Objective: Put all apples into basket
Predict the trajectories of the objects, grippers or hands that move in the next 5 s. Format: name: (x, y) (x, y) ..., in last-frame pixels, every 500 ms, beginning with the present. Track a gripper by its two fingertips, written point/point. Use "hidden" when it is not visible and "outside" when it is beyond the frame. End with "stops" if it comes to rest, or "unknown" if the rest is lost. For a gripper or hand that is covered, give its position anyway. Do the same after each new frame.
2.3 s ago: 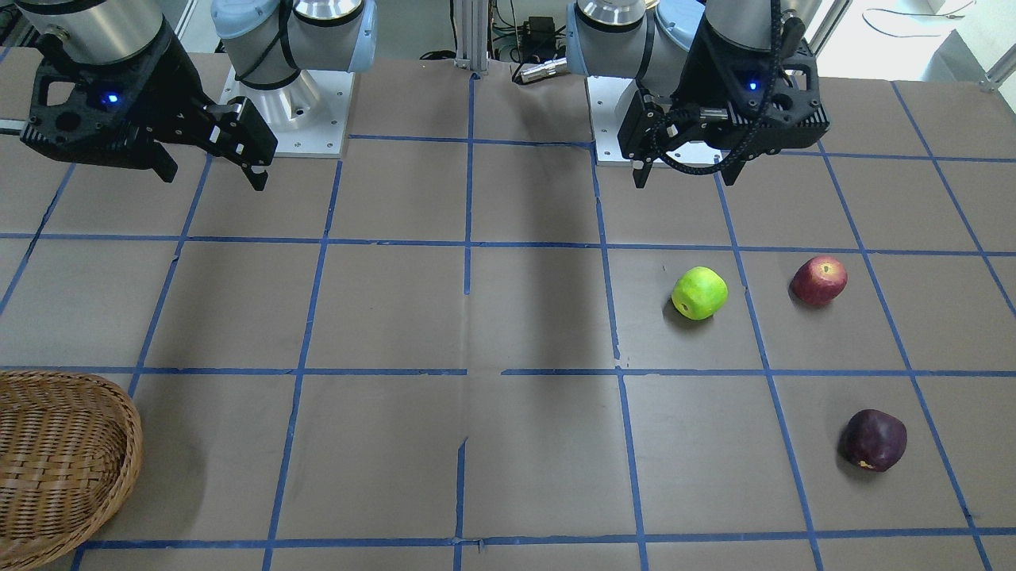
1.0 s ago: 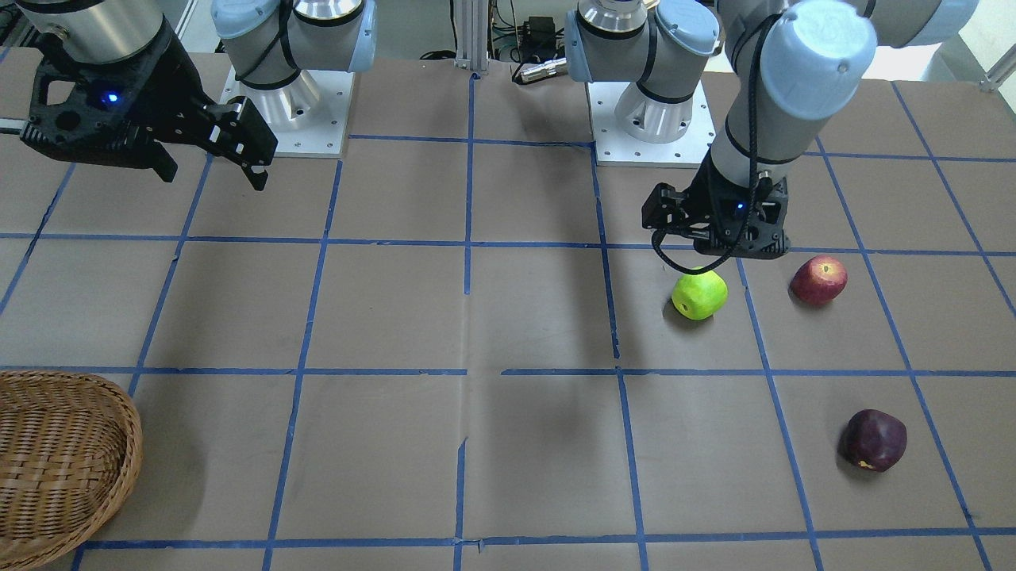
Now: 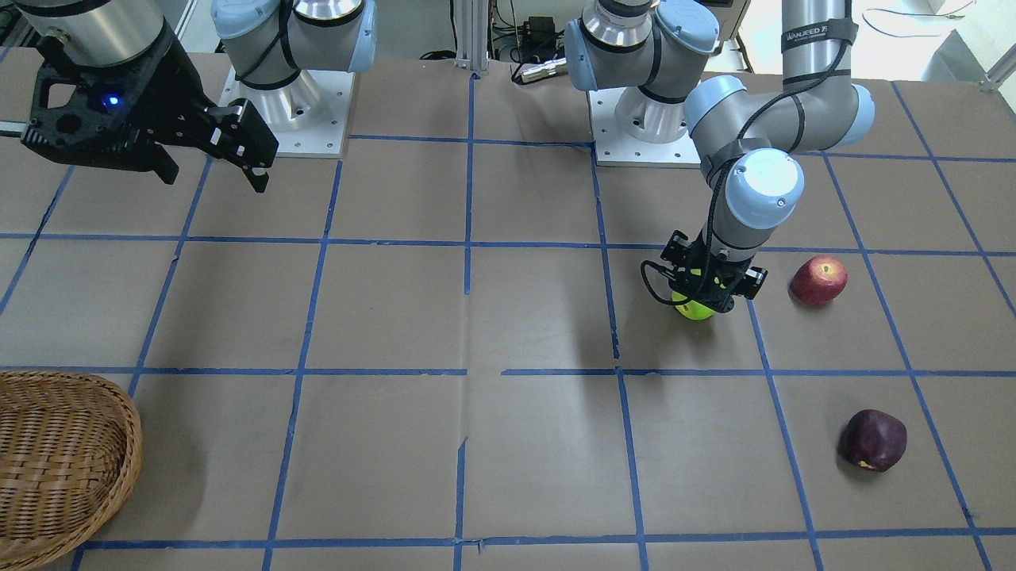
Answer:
green apple: (698, 293) (680, 309) (662, 324) (546, 339) (466, 351) (473, 355) stops
robot's left gripper: (724, 294)/(676, 271) (720, 309)/(676, 289) (686, 321)/(638, 312) (558, 333)/(509, 334) (483, 350)/(434, 355) (513, 344)/(458, 354) (632, 313)/(575, 328) (776, 283)/(717, 288) (845, 276)/(788, 270) (856, 279)/(804, 270) (850, 283)/(800, 277)
robot's right gripper: (262, 187)/(179, 179) (261, 187)/(179, 179) (261, 186)/(178, 178) (262, 191)/(180, 183) (270, 245)/(191, 237) (283, 302)/(208, 293) (356, 349)/(286, 340) (457, 380)/(392, 372) (502, 384)/(442, 377) (503, 369)/(446, 362) (498, 362)/(445, 354)

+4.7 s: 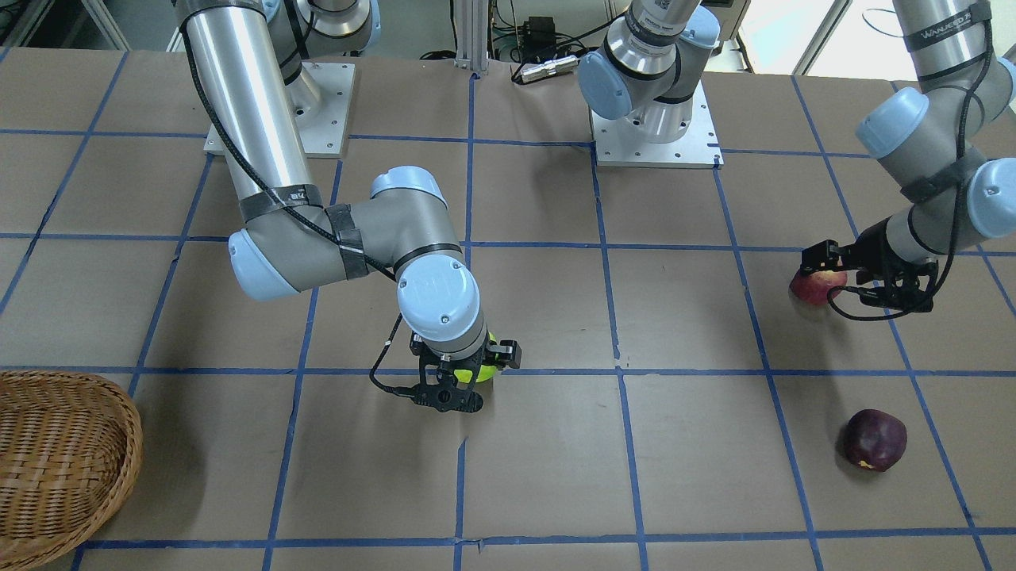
green apple: (478, 357) (469, 365) (285, 390) (72, 416) hidden hidden hidden hidden hidden hidden hidden
red apple: (819, 281) (819, 281) (810, 288) (799, 295) (687, 323) (580, 345) (481, 363) stops
robot's left gripper: (853, 279)/(802, 272) (844, 287)/(796, 280) (834, 290)/(791, 284) (821, 301)/(780, 297) (715, 332)/(673, 336) (568, 350)/(525, 360) (504, 359)/(461, 370) (510, 360)/(458, 376) (599, 366)/(543, 381) (768, 395)/(705, 397) (886, 428)/(819, 411)
robot's right gripper: (499, 363)/(444, 355) (495, 365)/(444, 358) (383, 407)/(323, 391) (118, 431)/(44, 419) outside outside outside (75, 432)/outside (257, 408)/(182, 412) (433, 375)/(367, 371) (510, 369)/(450, 363)

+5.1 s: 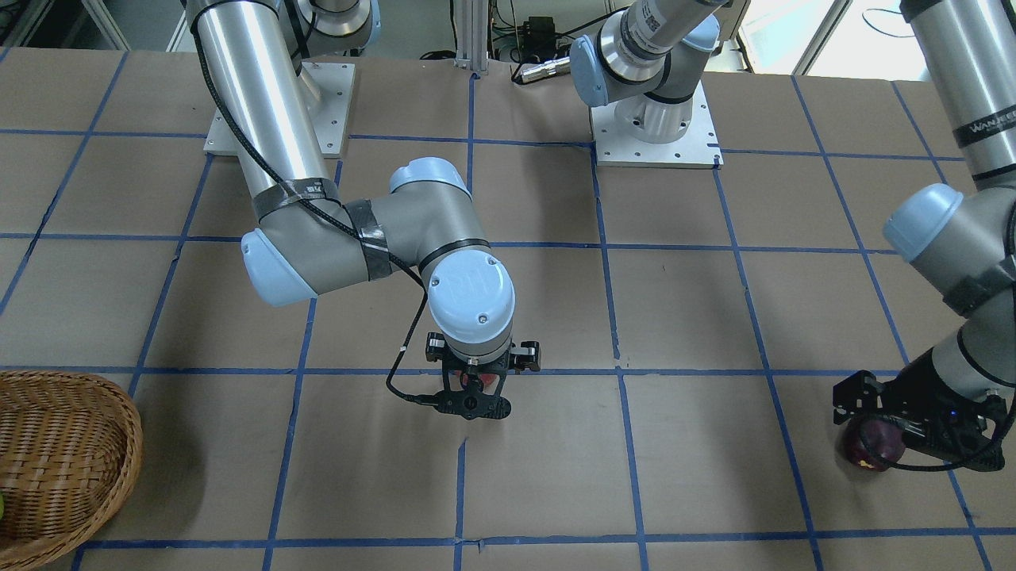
red apple: (476, 360) (474, 366) (472, 371) (321, 383) (118, 402) (6, 421) (3, 432) (2, 443) stops
dark purple apple: (873, 439) (871, 439) (869, 438) (806, 425) (661, 393) (540, 368) (507, 364) (479, 360) stops
robot's left gripper: (903, 440)/(837, 418) (902, 449)/(843, 420) (882, 443)/(830, 418) (838, 427)/(792, 414) (681, 385)/(635, 386) (526, 353)/(480, 353) (487, 351)/(434, 350) (499, 316)/(439, 315) (586, 233)/(519, 233) (673, 193)/(602, 188) (701, 187)/(628, 185)
robot's right gripper: (514, 366)/(455, 360) (506, 356)/(451, 349) (504, 362)/(454, 357) (400, 385)/(345, 376) (125, 394)/(58, 383) outside outside outside (139, 385)/(57, 396) (374, 361)/(302, 367) (476, 355)/(415, 359)

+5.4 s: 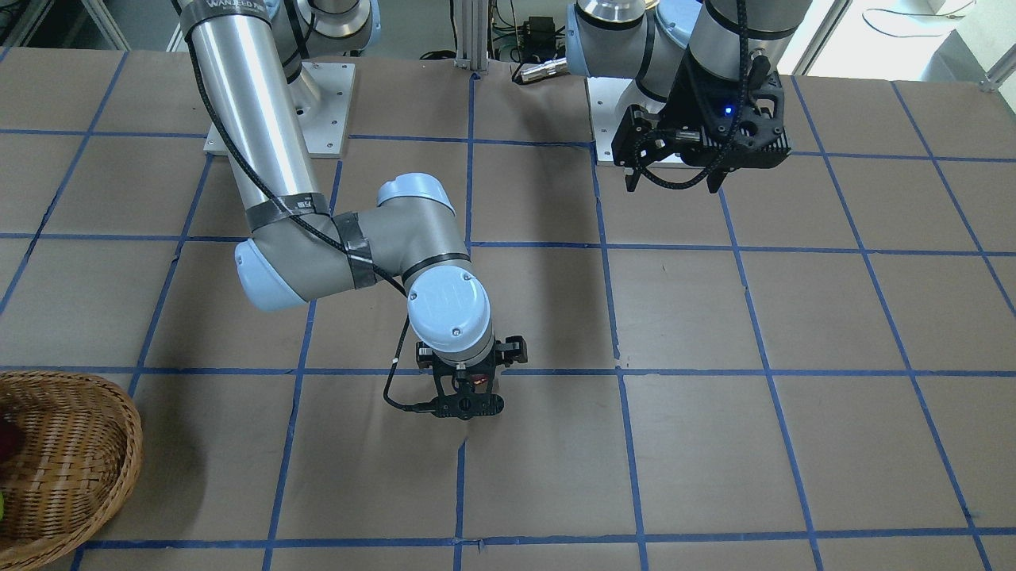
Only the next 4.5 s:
dark purple apple: (475, 358) (344, 359) (212, 360) (92, 370) (38, 443) (37, 459) (37, 476) (36, 485) stops
robot's right gripper: (504, 359)/(447, 362) (488, 370)/(444, 370) (341, 378)/(289, 369) (107, 385)/(48, 376) (64, 457)/(5, 450) (60, 464)/outside (122, 352)/(38, 345) (274, 231)/(195, 223) (284, 185)/(208, 177) (265, 172)/(188, 165)

